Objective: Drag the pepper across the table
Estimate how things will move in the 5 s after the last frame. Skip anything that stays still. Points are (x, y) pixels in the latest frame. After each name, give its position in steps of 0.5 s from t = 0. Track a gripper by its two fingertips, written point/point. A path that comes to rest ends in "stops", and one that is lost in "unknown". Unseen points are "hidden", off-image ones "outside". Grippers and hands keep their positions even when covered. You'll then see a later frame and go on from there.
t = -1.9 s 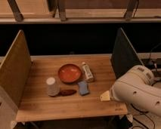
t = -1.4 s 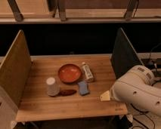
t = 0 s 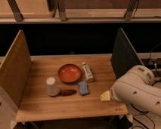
robot's right gripper: (105, 99)/(128, 96) (96, 99)/(118, 94) (85, 97)/(104, 90) (81, 96)/(99, 87) (82, 101)/(98, 89) (85, 109)/(94, 88) (86, 107)/(92, 86) (82, 99)/(85, 79) (78, 99)/(79, 81) (81, 98)/(83, 80) (81, 101)/(81, 82)

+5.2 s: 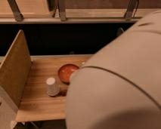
dark red pepper: (67, 93) hidden hidden hidden hidden hidden hidden hidden hidden (89, 104) (97, 105)
robot's right gripper: (76, 104)/(77, 85) (70, 108)/(71, 90) (70, 109)/(71, 91) (71, 108)/(71, 91) (69, 106)/(68, 90) (68, 102)/(67, 92) (70, 98)/(70, 96) (70, 100)/(70, 99) (74, 104)/(74, 103) (88, 105)/(88, 104) (98, 106)/(98, 104)

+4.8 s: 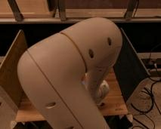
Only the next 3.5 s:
dark red pepper: (97, 105) (99, 106) (104, 104) hidden hidden hidden hidden hidden
robot's right gripper: (95, 105)/(96, 104) (97, 105)/(98, 104) (100, 103)/(101, 102) (113, 99)/(114, 98) (115, 99)/(116, 98) (115, 99)/(116, 98) (115, 99)/(116, 98) (113, 102)/(118, 96)

